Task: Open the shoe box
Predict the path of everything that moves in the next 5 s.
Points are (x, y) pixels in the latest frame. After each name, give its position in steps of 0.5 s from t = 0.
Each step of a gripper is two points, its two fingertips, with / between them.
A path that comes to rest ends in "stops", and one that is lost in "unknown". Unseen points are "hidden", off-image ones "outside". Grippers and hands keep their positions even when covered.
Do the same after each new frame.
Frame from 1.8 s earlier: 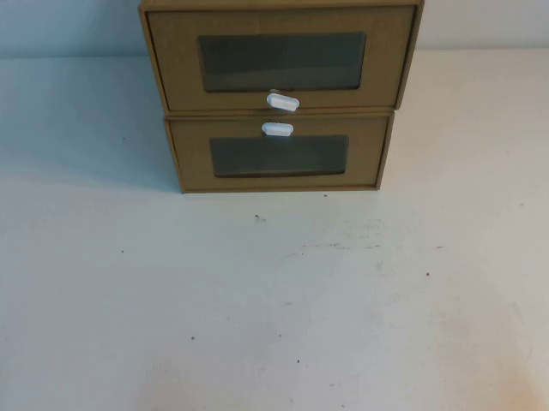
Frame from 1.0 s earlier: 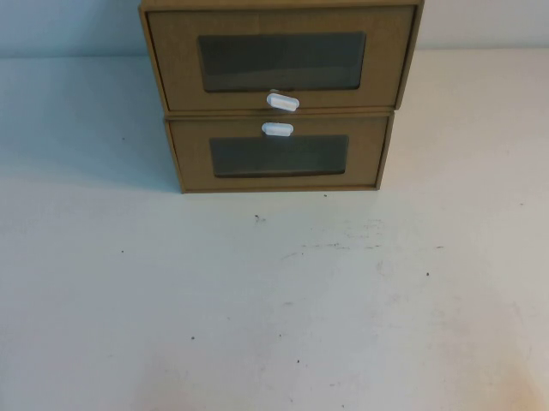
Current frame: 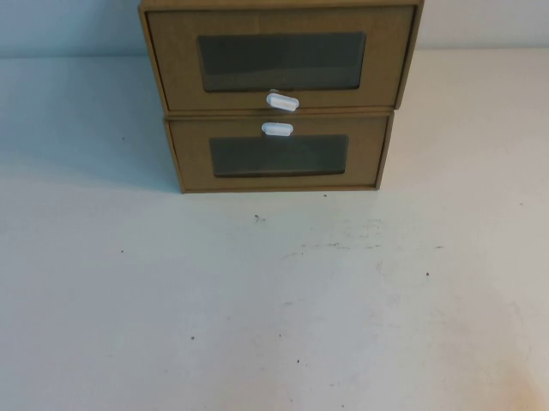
right gripper: outside outside outside outside outside outside outside outside outside (441, 210)/(443, 227) (346, 168)/(344, 181)

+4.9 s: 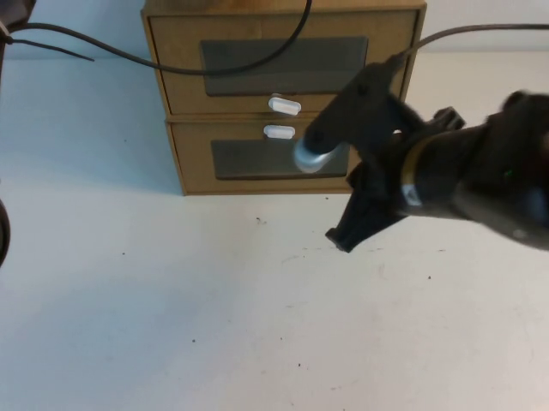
brown cardboard shoe box drawer: (283, 60) (284, 63) (285, 67) (285, 67) (285, 67) (285, 66) (285, 65) (285, 65) (291, 69) (300, 79) (304, 87)
left gripper: outside outside outside outside outside outside (267, 2)/(265, 0) (268, 2)/(266, 0) (276, 4)/(275, 0) (285, 4)/(283, 1) (283, 2)/(281, 0)
right gripper: (353, 174)/(351, 184) (322, 145)/(315, 167) (292, 116)/(280, 150) (299, 102)/(288, 136) (294, 105)/(284, 136) (289, 104)/(282, 130) (286, 101)/(282, 122) (286, 102)/(284, 114) (292, 108)/(290, 118) (301, 121)/(299, 131) (304, 136)/(302, 145)

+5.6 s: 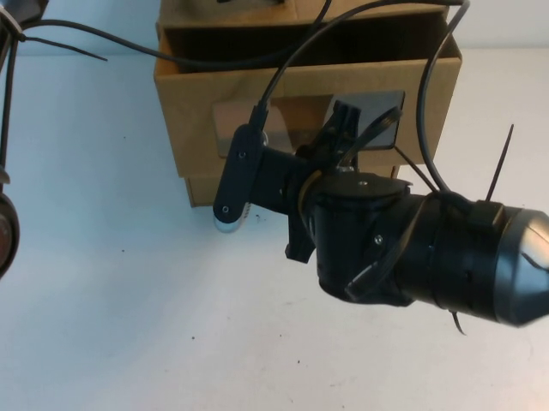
brown cardboard shoe box drawer: (306, 94) (317, 106) (317, 106) (317, 106) (317, 106) (317, 106) (317, 107) (317, 110) (323, 125) (333, 147) (323, 153)
left gripper: (283, 2)/(281, 0) (296, 4)/(295, 0) (296, 4)/(295, 0) (296, 4)/(295, 0) (296, 4)/(295, 0) (296, 4)/(295, 0) (296, 4)/(295, 0) (296, 4)/(295, 0) (296, 4)/(295, 0) (296, 4)/(295, 0) outside
right gripper: (305, 152)/(303, 163) (315, 176)/(313, 187) (317, 177)/(315, 188) (321, 176)/(318, 191) (325, 174)/(321, 194) (324, 173)/(320, 194) (317, 175)/(313, 190) (317, 183)/(314, 193) (324, 211)/(321, 222) (354, 247)/(351, 259) (413, 257)/(409, 271)

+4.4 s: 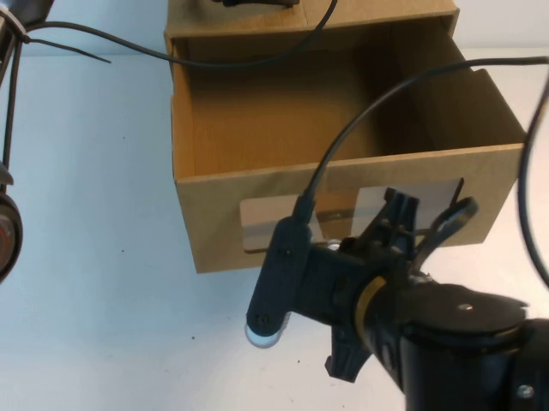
brown cardboard shoe box drawer: (335, 146) (325, 152) (321, 154) stops
left gripper: (296, 4)/(295, 0) outside outside outside outside outside (18, 340)/(31, 345) (23, 346)/(36, 351) stops
right gripper: (342, 245)/(340, 256) (401, 255)/(397, 269) outside outside outside outside outside outside outside outside outside

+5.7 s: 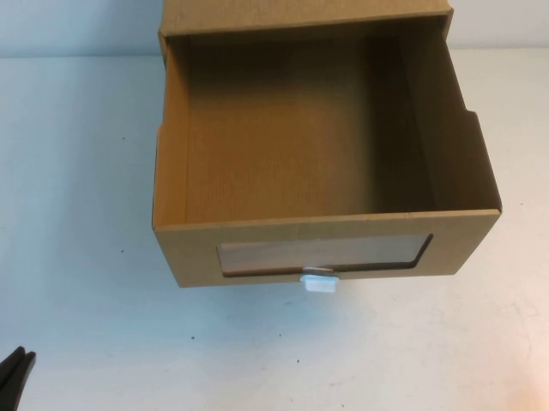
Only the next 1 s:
left gripper: (21, 348)/(33, 353) (11, 362)/(19, 366) (2, 377)/(6, 379)

